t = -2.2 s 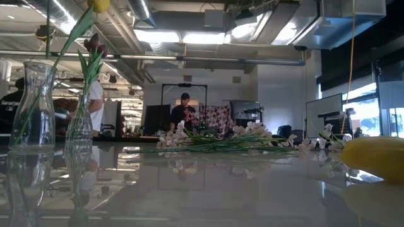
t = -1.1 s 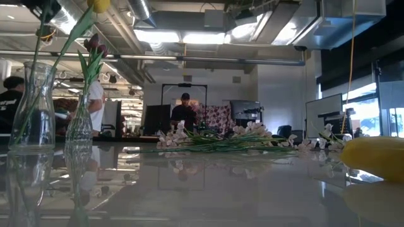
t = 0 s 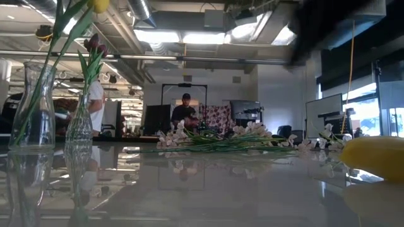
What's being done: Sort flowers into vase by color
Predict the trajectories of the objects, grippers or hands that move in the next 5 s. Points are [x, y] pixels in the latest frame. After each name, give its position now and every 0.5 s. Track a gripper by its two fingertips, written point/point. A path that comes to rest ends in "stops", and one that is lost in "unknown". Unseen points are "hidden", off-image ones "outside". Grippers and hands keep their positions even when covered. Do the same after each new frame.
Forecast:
yellow tulip: [376, 158] [374, 158] [360, 152] [279, 63] [88, 38] [73, 16] [86, 17] [97, 18] [100, 21] [90, 5] [118, 24]
robot's left gripper: outside outside [16, 3]/outside [28, 11]/outside [26, 11]/outside [16, 8]/outside [58, 15]/[52, 9] outside outside outside outside
robot's right gripper: [313, 57]/[295, 73] outside [400, 182]/[395, 179] outside/[191, 0] outside outside outside outside outside outside outside

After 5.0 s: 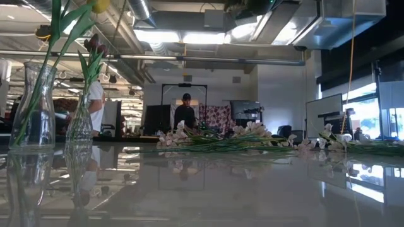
yellow tulip: [65, 52] [65, 52] [63, 52] [57, 54] [37, 51] [31, 50] [25, 53] stops
yellow tulip: [50, 49] [50, 49] [50, 49] [46, 48] [35, 44] [32, 44] [33, 48] [33, 49] [33, 49] [31, 49] [26, 49]
yellow tulip: [118, 24] [109, 25] [74, 16] [50, 16] [24, 16] [25, 16] [32, 21] [36, 30] [40, 40] [42, 46] [42, 42]

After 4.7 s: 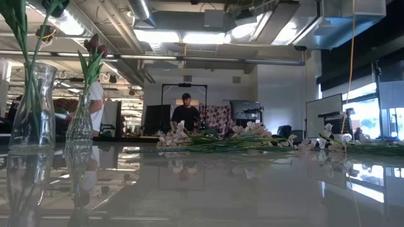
yellow tulip: [26, 49] [26, 49] [35, 49] [35, 49] [35, 49] [33, 49] [32, 48] [30, 48] stops
yellow tulip: [39, 44] [44, 41] [48, 46] [38, 48] stops
robot's left gripper: outside [72, 2]/outside outside outside outside [25, 17]/[17, 6] outside outside outside [157, 10]/[158, 3] [183, 81]/[189, 77]
robot's right gripper: outside outside outside outside outside outside/[157, 1] outside/[159, 5] outside/[166, 7] outside outside [241, 32]/[244, 34]

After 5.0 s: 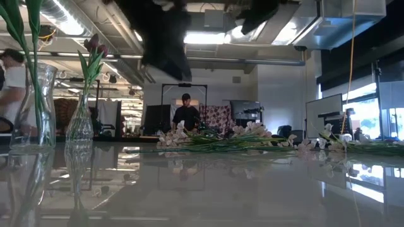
pale pink flower bunch: [243, 140] [243, 140] [243, 140] [241, 139] [235, 120] [229, 92] hidden hidden hidden hidden hidden
robot's left gripper: [183, 81]/[189, 77] [202, 117]/[212, 114] [223, 112]/[233, 106] [221, 146]/[231, 146] [223, 137]/[225, 137] [218, 37]/[218, 37] outside outside outside outside outside
robot's right gripper: [241, 32]/[244, 34] [255, 36]/[258, 35] [273, 3]/[277, 14] outside/[277, 9] outside/[275, 9] outside/[265, 2] outside outside outside outside outside

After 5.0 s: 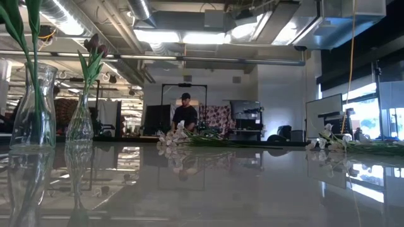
pale pink flower bunch: hidden hidden hidden hidden [50, 21] [68, 22] [98, 24] [128, 25] hidden hidden hidden

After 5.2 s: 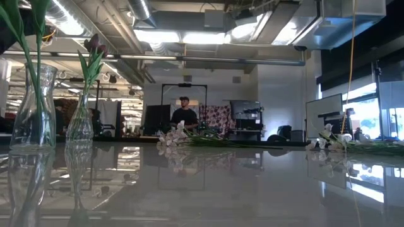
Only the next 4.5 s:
robot's right gripper: outside outside outside outside outside outside outside [169, 4]/[182, 21] [203, 107]/[212, 109] [211, 146]/[219, 145]

